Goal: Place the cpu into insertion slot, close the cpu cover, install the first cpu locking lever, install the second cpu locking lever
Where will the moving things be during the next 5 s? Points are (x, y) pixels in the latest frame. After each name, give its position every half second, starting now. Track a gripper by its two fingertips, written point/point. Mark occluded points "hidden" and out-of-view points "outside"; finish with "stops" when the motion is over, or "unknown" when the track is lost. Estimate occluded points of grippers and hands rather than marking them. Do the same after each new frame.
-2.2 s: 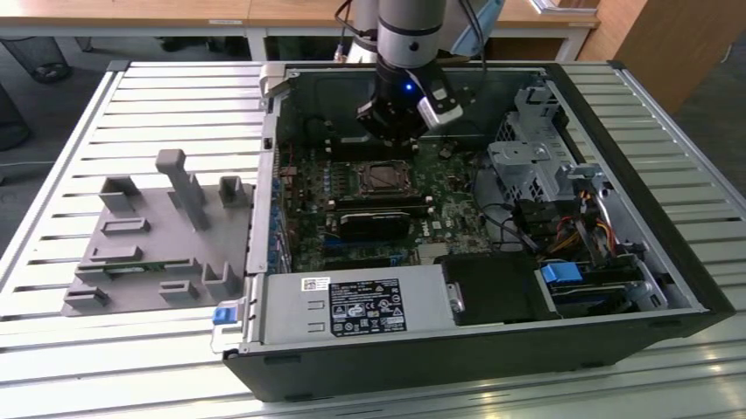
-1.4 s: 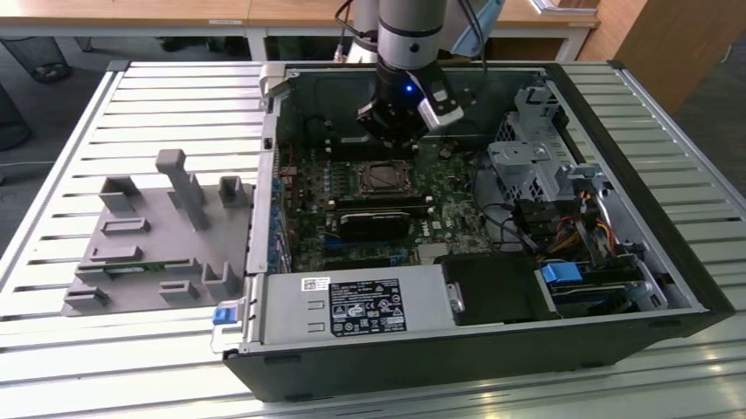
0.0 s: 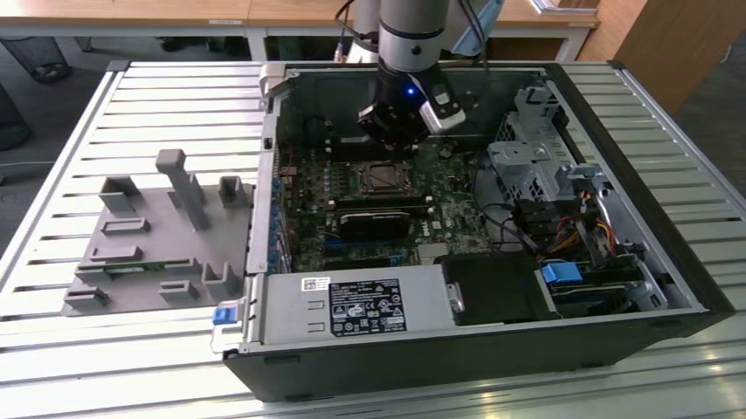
gripper: (395, 163)/(394, 163) (396, 155)/(395, 155) (397, 154)/(396, 155) (398, 160)/(397, 160) (399, 165)/(398, 166) (399, 165)/(398, 165) (400, 171)/(399, 171) (400, 176)/(398, 176) (400, 179)/(399, 179) (400, 183)/(399, 183) (394, 184)/(392, 185)

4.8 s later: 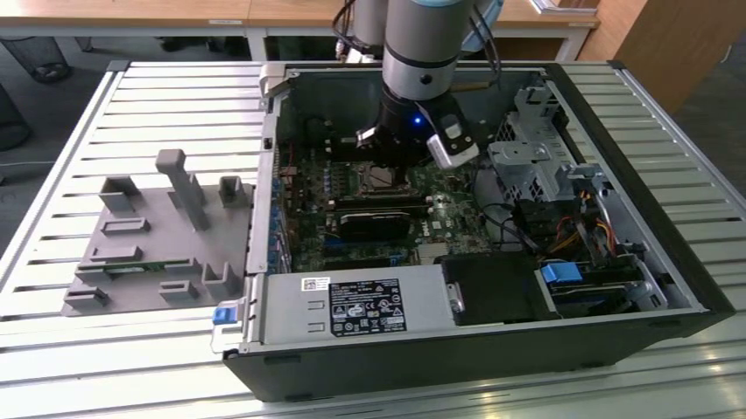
gripper: (397, 184)/(396, 184) (388, 185)/(387, 185) (387, 185)/(386, 185) (386, 184)/(385, 184) (384, 185)/(383, 185) (380, 186)/(379, 186) (379, 187)/(378, 187) (377, 187)/(376, 187) (375, 189)/(374, 189) (373, 191)/(372, 191) (371, 194)/(370, 194)

